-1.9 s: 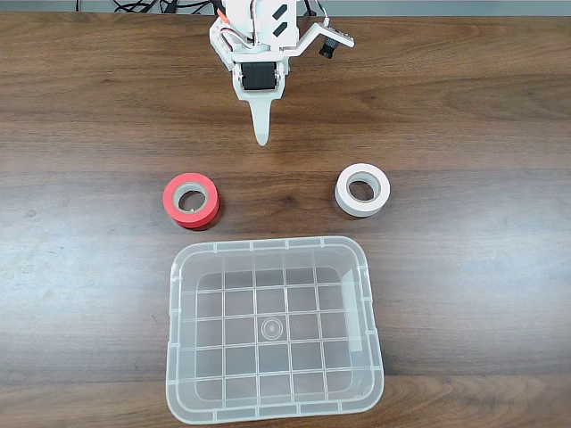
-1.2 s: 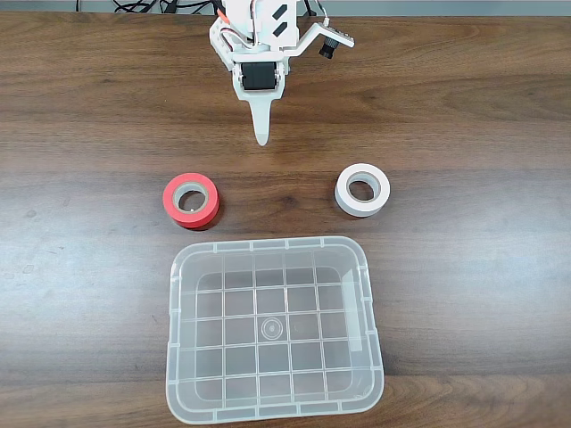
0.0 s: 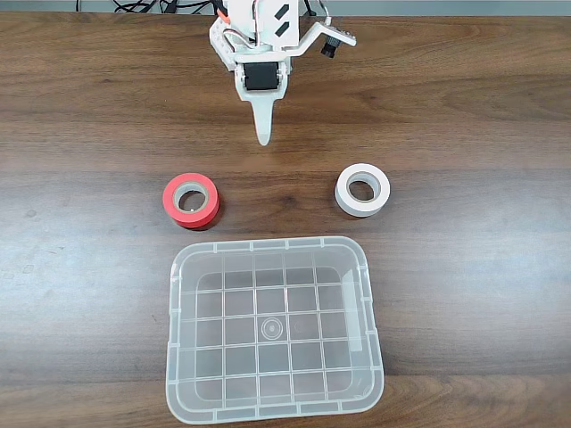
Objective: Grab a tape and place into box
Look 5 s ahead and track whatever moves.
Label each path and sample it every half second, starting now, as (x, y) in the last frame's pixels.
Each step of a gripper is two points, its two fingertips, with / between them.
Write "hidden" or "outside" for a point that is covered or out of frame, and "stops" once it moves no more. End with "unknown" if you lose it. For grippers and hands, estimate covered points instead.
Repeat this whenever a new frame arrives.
red tape roll: (191, 200) (191, 200) (191, 200) (191, 200) (191, 200) (191, 200) (195, 196) (199, 193) (197, 188) (189, 152) (220, 132)
gripper: (261, 147)/(261, 147) (183, 133)/(183, 133) (175, 133)/(175, 133) (167, 171)/(167, 171) (173, 191)/(173, 191) (175, 204)/(169, 225) (196, 209)/(192, 234) (199, 213)/(197, 225) (198, 213)/(197, 219) (181, 177)/(180, 182) (220, 136)/(221, 138)

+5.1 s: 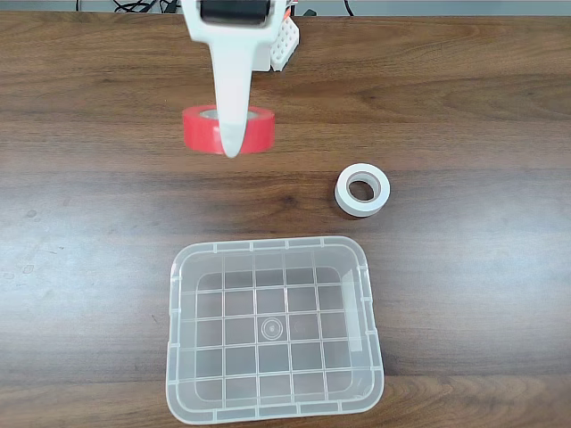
red tape roll: (228, 129) (263, 267) (276, 320) (282, 355) (292, 362) stops
gripper: (230, 150)/(231, 152) (266, 285)/(267, 290) (281, 339)/(282, 345) (279, 338)/(286, 363) (277, 321)/(283, 343) (277, 251)/(277, 251) (272, 81)/(272, 81) (262, 61)/(262, 61) (264, 147)/(264, 147) (263, 145)/(263, 145) (263, 142)/(263, 142)

